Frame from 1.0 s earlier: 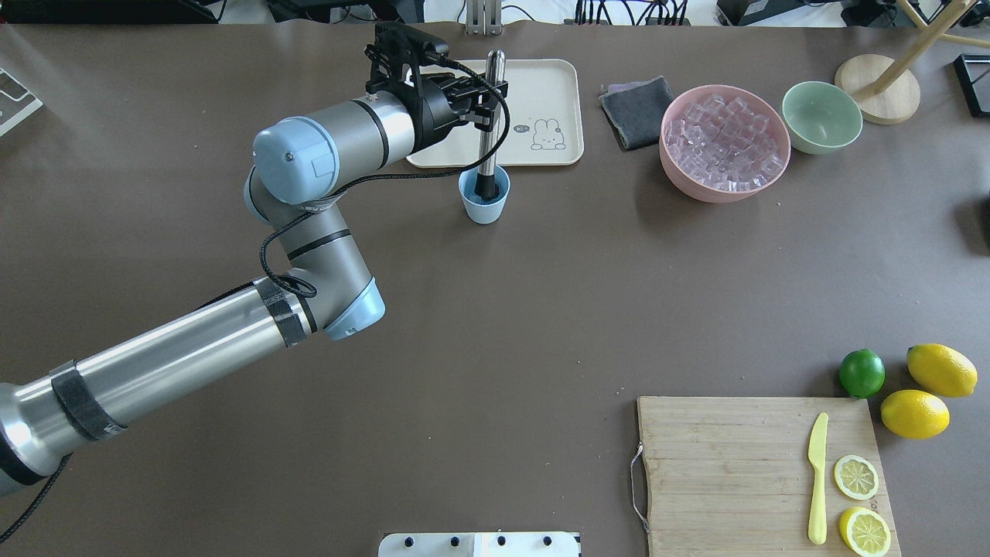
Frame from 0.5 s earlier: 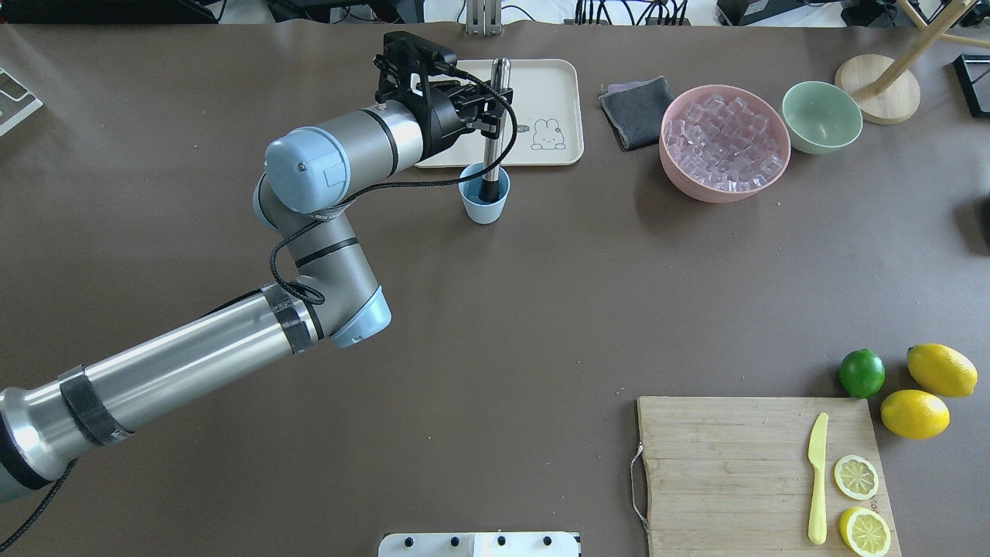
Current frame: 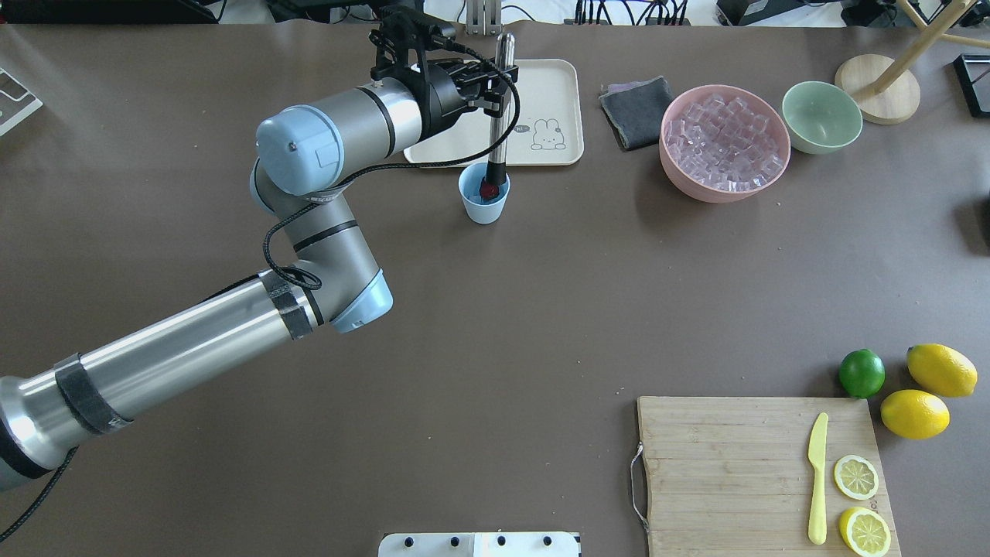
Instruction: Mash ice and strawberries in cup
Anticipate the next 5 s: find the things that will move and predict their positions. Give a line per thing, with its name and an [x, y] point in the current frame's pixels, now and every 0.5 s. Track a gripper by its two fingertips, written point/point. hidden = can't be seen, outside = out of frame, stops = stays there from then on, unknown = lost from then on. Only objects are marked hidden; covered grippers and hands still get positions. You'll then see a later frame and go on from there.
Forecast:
steel muddler with black tip: [501, 110] [496, 116] [491, 121] [486, 127] [435, 85] [384, 42] [312, 16] [176, 38] [67, 66] [23, 94] hidden
robot's left gripper: [499, 69]/[514, 75] [494, 49]/[510, 55] [487, 74]/[502, 80] [486, 92]/[501, 98] [495, 75]/[510, 81] outside outside outside [56, 25]/[69, 24] outside/[16, 98] outside/[9, 168]

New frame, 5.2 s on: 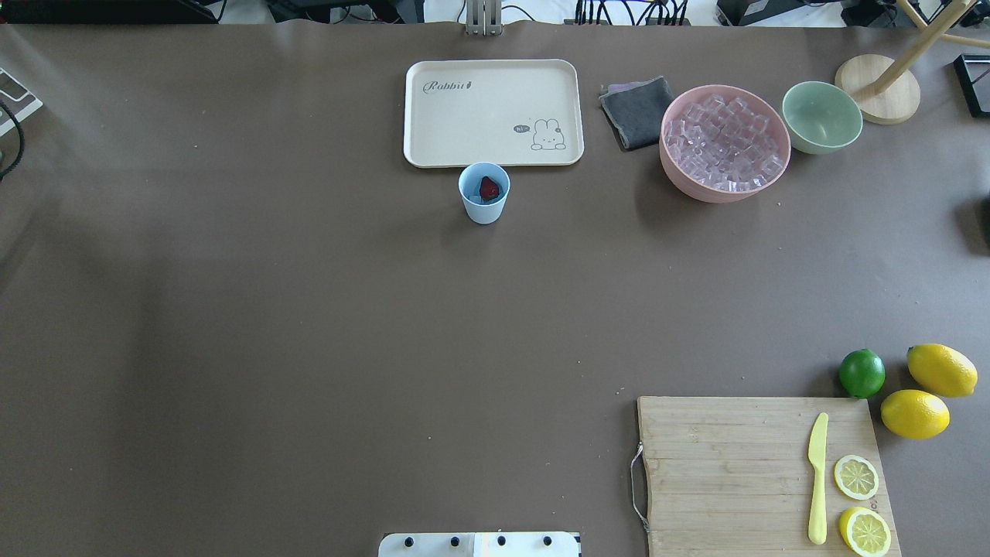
robot's left gripper: outside/[1, 181] outside outside/[12, 211] outside/[24, 183] outside outside outside outside outside outside outside
robot's right gripper: outside outside outside outside [965, 137]/outside [932, 127]/outside [944, 141]/outside [982, 155]/outside outside outside outside

